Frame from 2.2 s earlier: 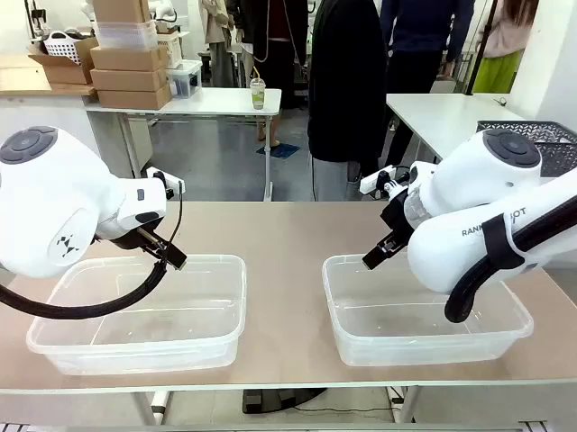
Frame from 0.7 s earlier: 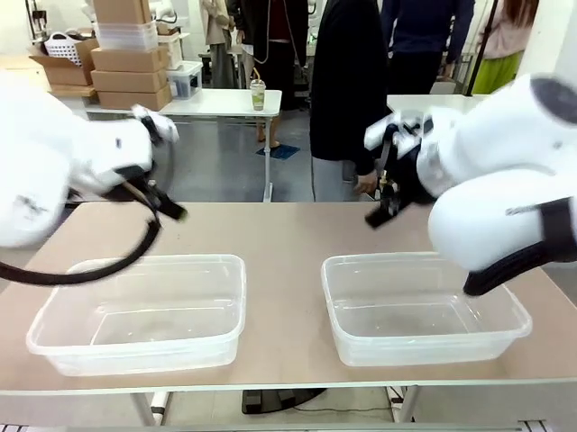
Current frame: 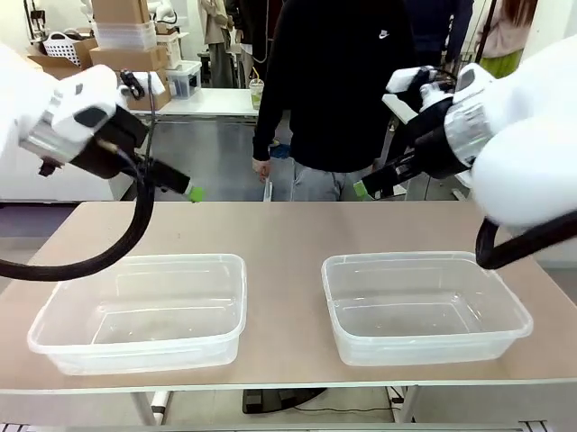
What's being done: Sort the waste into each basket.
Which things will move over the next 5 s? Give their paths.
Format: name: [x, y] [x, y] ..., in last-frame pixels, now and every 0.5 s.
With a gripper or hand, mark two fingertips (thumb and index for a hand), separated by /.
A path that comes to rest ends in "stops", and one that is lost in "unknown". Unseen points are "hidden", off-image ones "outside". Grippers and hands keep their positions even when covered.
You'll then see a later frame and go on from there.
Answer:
clear plastic bin: [140, 312] [140, 312] [140, 312] [140, 312] [140, 312] [140, 312] [140, 312] [140, 312] [140, 312] [139, 309] [141, 299]
dark perforated basket: hidden [453, 196] [451, 207] stops
crushed red can: hidden hidden [453, 206] [454, 205] hidden [435, 203] hidden hidden hidden [443, 204] [445, 207]
crushed black can: hidden hidden [463, 219] [464, 218] [467, 218] [465, 217] [471, 206] [467, 210] [463, 211] [469, 208] [481, 212]
small water bottle with blue cap: hidden [436, 193] [433, 203] [432, 208] hidden hidden [431, 211] hidden hidden [426, 208] [427, 208]
hand on the left: [269, 173]/[263, 182] [280, 174]/[273, 185] [319, 175]/[316, 185] [401, 178]/[396, 188] [466, 202]/[455, 212] [482, 194]/[476, 207] [472, 194]/[469, 208] [468, 197]/[461, 211] [459, 196]/[450, 211] [454, 191]/[446, 209] [472, 196]/[467, 216]
hand on the right: outside outside [451, 159]/[455, 171] [451, 171]/[457, 183] [451, 170]/[456, 181] outside [460, 175]/[469, 185] [463, 180]/[472, 192] [462, 184]/[473, 195] [453, 185]/[468, 190] outside
robot's left gripper: [198, 197]/[170, 184] [139, 151]/[132, 185] [108, 153]/[103, 197] [116, 158]/[106, 199] [41, 263]/[2, 282] [60, 253]/[21, 270] [78, 260]/[35, 269] [85, 291]/[42, 294] [67, 302]/[56, 302] [67, 302]/[58, 302] [67, 290]/[64, 290]
robot's right gripper: [393, 174]/[359, 188] [405, 179]/[387, 148] [434, 168]/[426, 123] [392, 183]/[379, 140] [255, 251]/[217, 232] [256, 274]/[212, 260] [267, 286]/[219, 280] [259, 297]/[213, 293] [250, 301]/[217, 298] [242, 300]/[233, 299] [242, 290]/[240, 290]

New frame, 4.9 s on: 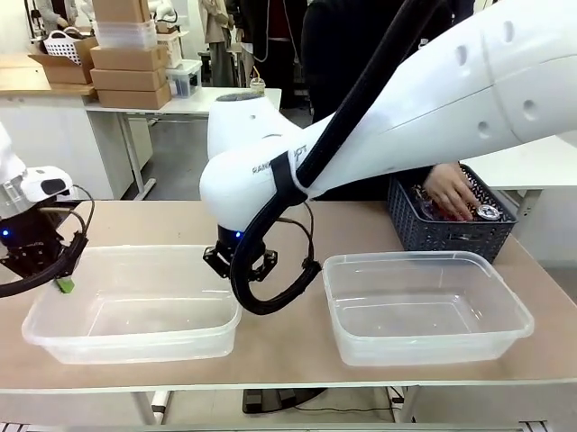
clear plastic bin: [136, 302] [161, 285] [186, 269] [238, 255] [300, 243] [305, 247] stops
crushed red can: [446, 212] [441, 190] [437, 180] [439, 195] [448, 174] [461, 160] hidden [350, 122] [340, 161] [323, 226] [309, 279]
crushed red can: hidden hidden [456, 205] hidden hidden [453, 171] hidden hidden hidden hidden hidden
crushed black can: [481, 212] hidden hidden [453, 176] hidden [448, 190] hidden hidden hidden hidden hidden
small water bottle with blue cap: [427, 208] hidden hidden [457, 214] [456, 212] [456, 212] hidden [453, 208] stops
hand on the left: [476, 198]/[472, 218] [457, 187]/[448, 207] [445, 180]/[435, 198] [447, 182]/[443, 196] [433, 176]/[429, 191] outside outside [353, 121]/[362, 143] [363, 122]/[369, 144] [380, 124]/[379, 145] [388, 127]/[384, 145]
hand on the right: outside outside [445, 170]/[466, 194] [439, 171]/[455, 190] [448, 166]/[457, 181] [467, 151]/[472, 168] outside outside outside outside outside
robot's left gripper: [67, 292]/[64, 292] [84, 273]/[81, 274] [94, 267]/[91, 268] [142, 241]/[139, 242] [215, 224]/[212, 225] stops
robot's right gripper: [239, 296]/[237, 296] [281, 254]/[278, 254] [292, 250]/[289, 250] [333, 232]/[330, 232] [396, 241]/[393, 241] [395, 246]/[392, 246] stops

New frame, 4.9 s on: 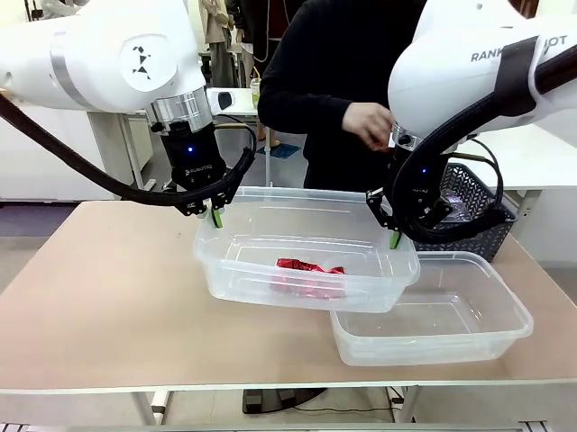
clear plastic bin: [307, 248] [307, 248] [307, 248] [307, 248] [307, 248] [303, 234] [298, 215] [295, 202] stops
crushed red can: [309, 278] [309, 284] [309, 287] [309, 287] [309, 287] [306, 271] [302, 252] [299, 236] stops
crushed red can: hidden [282, 246] [279, 249] [273, 256] [274, 256] [273, 242] [271, 223] [269, 210] stops
crushed black can: hidden hidden hidden [321, 246] [330, 252] [328, 239] [324, 220] [321, 206] stops
hand on the left: [393, 126]/[388, 146] [367, 131]/[370, 144] [325, 150]/[344, 164] [271, 178]/[315, 198] [273, 181]/[276, 188] [265, 171]/[269, 187] [256, 157]/[269, 188] [247, 148]/[268, 190] [245, 155]/[265, 193] stops
hand on the right: outside [447, 168]/[454, 184] outside outside outside outside outside [359, 159]/[338, 195] stops
robot's left gripper: [219, 226]/[216, 226] [219, 226]/[216, 226] [219, 226]/[216, 226] [219, 226]/[216, 226] [219, 226]/[216, 226] [219, 226]/[216, 227] [224, 195]/[222, 196] [225, 183]/[222, 184] [223, 189]/[220, 189] [223, 188]/[220, 189] [233, 186]/[214, 190]
robot's right gripper: [396, 247]/[393, 247] [396, 247]/[393, 247] [396, 247]/[394, 247] [396, 247]/[394, 247] [396, 247]/[394, 247] [396, 247]/[394, 247] [384, 214]/[381, 214] [369, 206]/[366, 206] [367, 206]/[365, 205] [367, 206]/[365, 205] [376, 202]/[362, 199]

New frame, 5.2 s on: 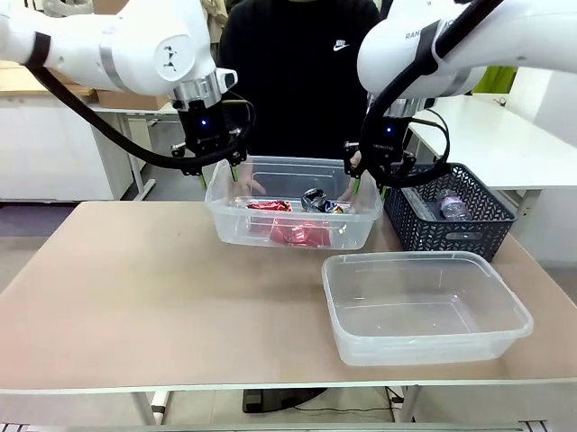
clear plastic bin: [294, 203] [295, 202] [294, 201] [304, 184] [311, 167] [281, 162] [147, 210] [116, 222] stops
crushed red can: [300, 233] [301, 232] [300, 232] [309, 211] [314, 193] [268, 180] [133, 215] [106, 226] stops
crushed red can: [270, 209] [270, 208] [270, 207] [282, 192] [290, 179] [269, 165] [155, 205] [131, 217] stops
crushed black can: [322, 204] [323, 203] [322, 203] [327, 185] [333, 169] [307, 164] [163, 215] [131, 230] stops
hand on the left: [246, 157]/[265, 192] [247, 157]/[267, 190] [247, 157]/[267, 188] [250, 142]/[274, 174] [268, 129]/[289, 158] [237, 135]/[236, 152] [147, 165]/[153, 180] outside [382, 146]/[383, 157] [430, 185]/[426, 194] [451, 198]/[443, 209]
hand on the right: [355, 159]/[339, 199] [358, 162]/[340, 198] [358, 162]/[340, 197] [358, 146]/[347, 181] [364, 134]/[352, 169] [343, 132]/[343, 175] [361, 141]/[355, 163] [386, 132]/[379, 141] [419, 168]/[435, 177] [430, 186]/[452, 198] [432, 182]/[449, 198]
robot's left gripper: [241, 176]/[200, 186] [236, 174]/[195, 184] [237, 174]/[195, 184] [210, 187]/[161, 197] [203, 206]/[154, 212] [207, 201]/[157, 209] [207, 202]/[157, 209] [298, 248]/[242, 259] [359, 302]/[301, 309] [349, 314]/[296, 319] [331, 327]/[316, 328]
robot's right gripper: [387, 196]/[350, 189] [389, 194]/[349, 186] [392, 194]/[351, 186] [479, 213]/[428, 195] [504, 233]/[451, 213] [498, 225]/[446, 206] [498, 225]/[446, 206] outside/[516, 255] outside/[557, 269] [532, 288]/[481, 283] [504, 297]/[489, 296]

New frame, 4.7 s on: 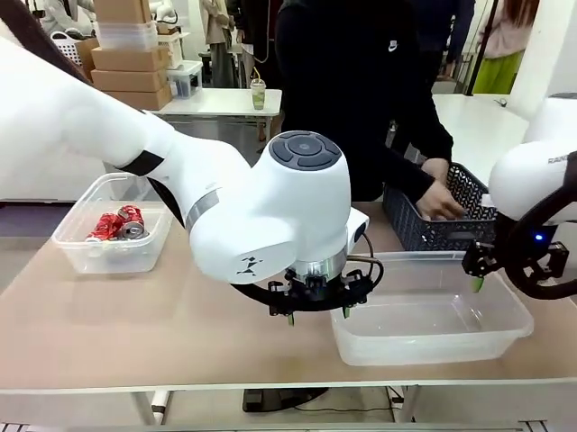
clear plastic bin: [424, 308] [423, 308] [418, 309] [417, 310] [444, 276] [429, 276] [391, 261] [346, 241] [301, 222] [292, 218] [292, 218]
small water bottle with blue cap: hidden hidden hidden [450, 219] hidden hidden hidden hidden [455, 216] [405, 211] [343, 205]
large clear bottle: [421, 207] hidden hidden [442, 191] [444, 198] hidden hidden hidden hidden hidden hidden
hand on the left: [463, 211]/[454, 219] [444, 190]/[436, 202] [426, 183]/[417, 192] [442, 183]/[436, 199] [434, 200]/[424, 212] [451, 186]/[444, 204] [451, 188]/[445, 207] [447, 195]/[441, 212] [443, 202]/[437, 217] [402, 199]/[393, 214] [353, 193]/[338, 209]
hand on the right: [426, 179]/[442, 193] [436, 184]/[453, 202] [441, 200]/[468, 218] [450, 193]/[472, 203] [453, 183]/[463, 203] [448, 189]/[466, 207] [446, 192]/[468, 210] [444, 195]/[468, 213] [443, 197]/[469, 215] [438, 194]/[466, 212] [433, 189]/[462, 206]
robot's left gripper: [346, 315]/[295, 319] [332, 326]/[320, 327] [333, 324]/[323, 324] [327, 322]/[325, 322] [333, 297]/[330, 298] [329, 310]/[325, 311] [244, 237]/[241, 238] [190, 223]/[187, 224] [203, 228]/[200, 229] stops
robot's right gripper: [528, 293]/[476, 290] [515, 295]/[478, 293] [497, 302]/[486, 301] [492, 305]/[489, 305] [527, 263]/[524, 263] [519, 276]/[516, 276] [425, 214]/[423, 215] [365, 208]/[362, 208] [373, 213]/[371, 213] stops

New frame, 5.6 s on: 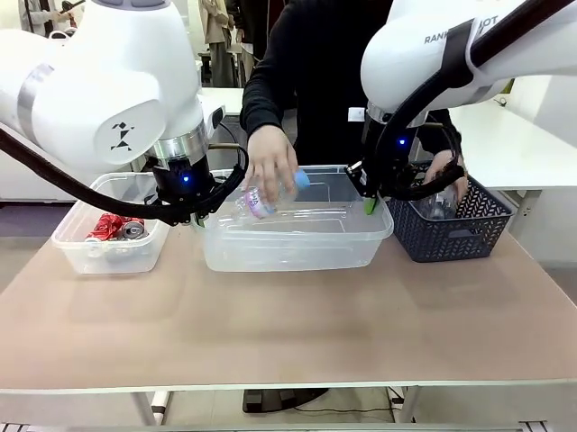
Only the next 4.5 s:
clear plastic bin: [291, 218] [291, 218] [291, 218] [291, 218] [291, 218] [291, 218] [291, 218] [291, 207] [288, 193] [286, 187]
small water bottle with blue cap: [268, 198] [273, 211] [282, 219] [307, 253] [307, 255] [307, 255] [307, 255] [307, 242] [304, 224] [302, 217]
large clear bottle: [436, 200] [337, 111] [280, 143] [276, 210] [276, 215] [275, 215] [275, 215] [277, 204] [273, 189] [270, 183]
clear plastic cup: hidden hidden hidden [418, 162] [288, 115] [253, 179] [250, 180] [250, 171] [248, 160] [246, 157]
hand on the left: [294, 186]/[273, 203] [287, 96]/[284, 119] [281, 125]/[279, 145] [285, 167]/[276, 184] [289, 103]/[290, 129] [251, 135]/[230, 144] [240, 138]/[241, 148] [235, 142]/[242, 161] [228, 143]/[241, 169] [225, 141]/[243, 169]
hand on the right: [426, 183]/[458, 200] [418, 171]/[435, 186] [415, 178]/[424, 197] [410, 155]/[423, 177] outside [424, 141]/[424, 161] [418, 138]/[415, 159] [381, 149]/[365, 177] [351, 153]/[331, 186] [347, 149]/[330, 183]
robot's left gripper: [200, 228]/[197, 229] [200, 228]/[197, 229] [200, 228]/[197, 229] [200, 229]/[197, 229] [200, 229]/[197, 229] [200, 229]/[197, 229] [200, 229]/[197, 229] [201, 228]/[198, 229] [208, 190]/[205, 191] [210, 192]/[208, 193]
robot's right gripper: [371, 211]/[368, 211] [371, 211]/[368, 211] [371, 211]/[368, 212] [370, 212]/[368, 212] [370, 212]/[368, 212] [370, 212]/[368, 212] [370, 212]/[368, 212] [370, 211]/[368, 211] [355, 184]/[353, 184] [355, 181]/[353, 181]

